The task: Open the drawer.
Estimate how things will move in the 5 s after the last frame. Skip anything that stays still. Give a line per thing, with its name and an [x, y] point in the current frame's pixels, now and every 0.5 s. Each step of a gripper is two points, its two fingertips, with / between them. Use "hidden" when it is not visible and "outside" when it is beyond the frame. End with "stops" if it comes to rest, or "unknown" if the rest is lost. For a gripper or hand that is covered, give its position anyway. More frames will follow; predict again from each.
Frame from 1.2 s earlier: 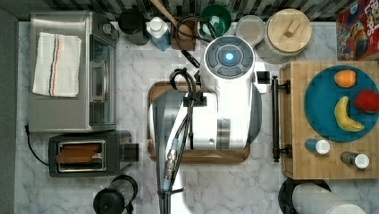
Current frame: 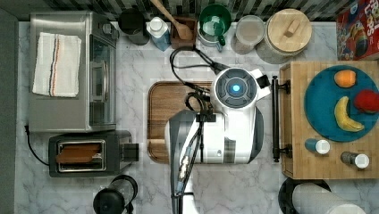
wooden drawer with black handle: [322, 120] [322, 120] [322, 120] [322, 120] [322, 120] [322, 120] [322, 120] [322, 120] [314, 120] [298, 120] [276, 120]
gripper: [241, 108]/[213, 98] [267, 109]/[238, 108] [289, 105]/[259, 106] [291, 101]/[262, 102] [294, 100]/[267, 101] [283, 109]/[258, 109] [282, 116]/[257, 115] [281, 117]/[257, 116] [280, 118]/[256, 116] [255, 112]/[232, 110] [222, 109]/[199, 109]

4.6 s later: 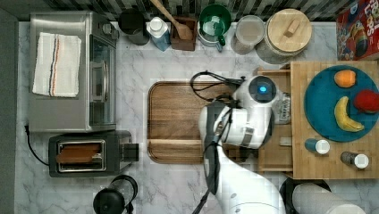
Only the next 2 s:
wooden drawer with black handle: [290, 120] [272, 120] [261, 120] stops
gripper: [247, 111]/[224, 109] [220, 109]/[196, 109] stops

